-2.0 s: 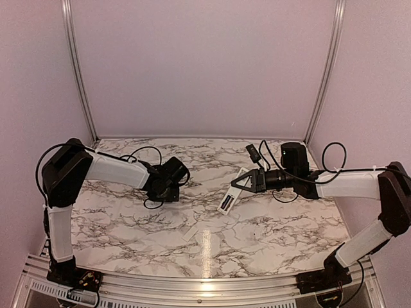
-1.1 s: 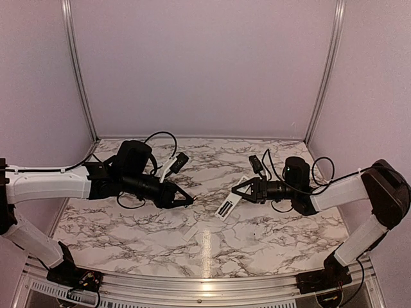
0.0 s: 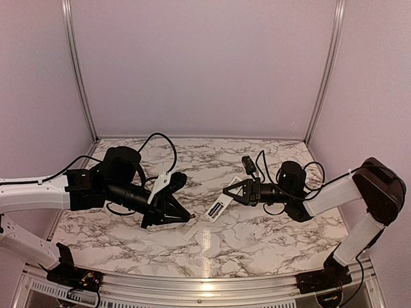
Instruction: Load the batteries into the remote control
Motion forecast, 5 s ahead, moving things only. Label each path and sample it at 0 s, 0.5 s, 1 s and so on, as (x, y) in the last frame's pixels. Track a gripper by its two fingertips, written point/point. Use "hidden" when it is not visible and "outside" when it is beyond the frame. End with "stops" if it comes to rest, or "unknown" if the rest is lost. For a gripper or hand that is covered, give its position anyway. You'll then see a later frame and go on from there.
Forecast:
black and gold battery: (190, 218) (200, 200) (203, 207) (209, 208) (213, 208) (214, 207) stops
robot's left gripper: (189, 217)/(189, 219) (200, 200)/(201, 202) (204, 206)/(205, 207) (209, 208)/(211, 210) (211, 209)/(213, 210) (211, 207)/(213, 209) (210, 206)/(213, 209) (212, 207)/(213, 208) (213, 207)/(214, 209) stops

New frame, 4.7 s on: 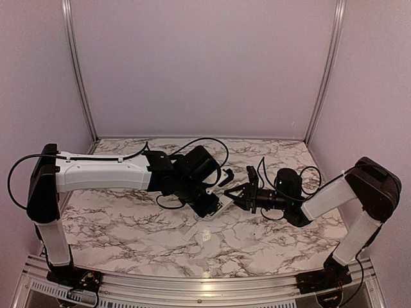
white remote control: (223, 201) (223, 201) (223, 201) (223, 201) (222, 202) (220, 203) (219, 206) (217, 208) stops
robot's left gripper: (213, 208)/(216, 210) (214, 207)/(217, 210) (214, 207)/(219, 211) (202, 189)/(213, 202) (194, 192)/(198, 212) (205, 212)/(204, 227) (209, 222)/(207, 232) (210, 223)/(209, 231) (210, 224)/(209, 229) (212, 225)/(211, 229) (213, 227)/(212, 230)
robot's right gripper: (225, 192)/(225, 195) (225, 192)/(226, 195) (226, 192)/(226, 195) (226, 190)/(226, 192) (224, 194)/(224, 196) (219, 195)/(219, 197) (218, 198)/(218, 201) (217, 199)/(217, 202) stops

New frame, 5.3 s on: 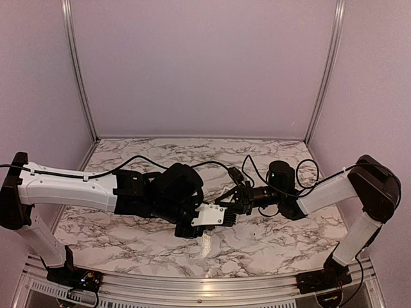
white remote control: (215, 210) (215, 208) (216, 204) (216, 201) (217, 200) (223, 197) (228, 195) (229, 194) (228, 193) (217, 200) (212, 211)
black and gold battery: hidden (211, 220) (210, 217) (211, 215) (211, 215) (216, 210) (220, 207) hidden hidden hidden hidden
robot's left gripper: (213, 226)/(213, 227) (212, 200)/(212, 209) (188, 167)/(205, 190) (204, 200)/(213, 210) (207, 204)/(214, 211) (207, 200)/(215, 208) (211, 189)/(226, 206) (217, 194)/(228, 208) (220, 195)/(226, 204) (207, 199)/(210, 209) (204, 209)/(205, 218)
robot's right gripper: (215, 202)/(216, 204) (214, 200)/(214, 202) (215, 195)/(215, 196) (214, 192)/(214, 193) (214, 192)/(214, 193) (215, 191)/(216, 192) (226, 188)/(227, 189) (227, 187)/(228, 189) (229, 185)/(231, 189) (249, 178)/(251, 186) (254, 177)/(257, 183)

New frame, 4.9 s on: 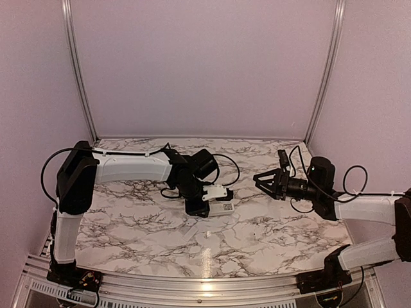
white remote control: (213, 209) (209, 216) stops
white battery cover: (190, 234) (190, 234) (190, 234) (190, 234) (190, 234) (190, 234) hidden hidden hidden hidden (189, 223)
robot's left gripper: (205, 208)/(206, 217) (202, 213)/(202, 222) (200, 211)/(201, 223) (192, 171)/(202, 195) (157, 183)/(179, 199) (172, 221)/(189, 232) (179, 232)/(192, 240) (180, 237)/(190, 243) (181, 236)/(187, 241) (182, 235)/(187, 240) (176, 226)/(179, 231)

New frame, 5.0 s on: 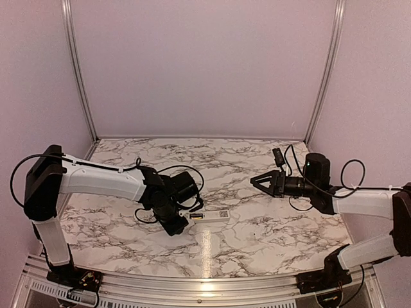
white battery cover: (189, 223) (183, 220) (171, 223) (163, 224) (163, 224) hidden hidden hidden (164, 224) stops
robot's left gripper: (176, 228)/(180, 233) (179, 213)/(181, 218) (168, 195)/(175, 212) (139, 176)/(155, 183) (127, 167)/(147, 168) (124, 167)/(145, 166) (126, 165)/(146, 164) (126, 165)/(147, 164) stops
robot's right gripper: (251, 180)/(254, 183) (248, 180)/(251, 184) (248, 182)/(250, 184) (220, 183)/(225, 181) (169, 210)/(177, 205) (163, 225)/(167, 221) (159, 230)/(168, 223) (158, 229)/(165, 221) (174, 240)/(177, 235) (189, 255)/(193, 247) (179, 249)/(184, 240)

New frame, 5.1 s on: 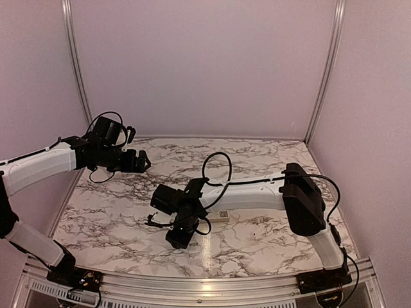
white battery cover: (164, 224) (164, 224) (164, 224) (164, 224) (166, 226) (168, 230) (168, 230) hidden hidden hidden (184, 227)
robot's left gripper: (127, 165)/(150, 165) (127, 164)/(150, 164) (127, 164)/(149, 164) (127, 164)/(149, 164) (127, 163)/(150, 163) (124, 158)/(146, 157) stops
robot's right gripper: (176, 248)/(181, 239) (172, 247)/(176, 239) (172, 247)/(176, 239) (172, 245)/(176, 239) (173, 243)/(176, 238) (181, 224)/(183, 220) (173, 236)/(176, 232) (177, 247)/(179, 243) (180, 248)/(180, 246) (180, 247)/(180, 247) (190, 221)/(191, 221)

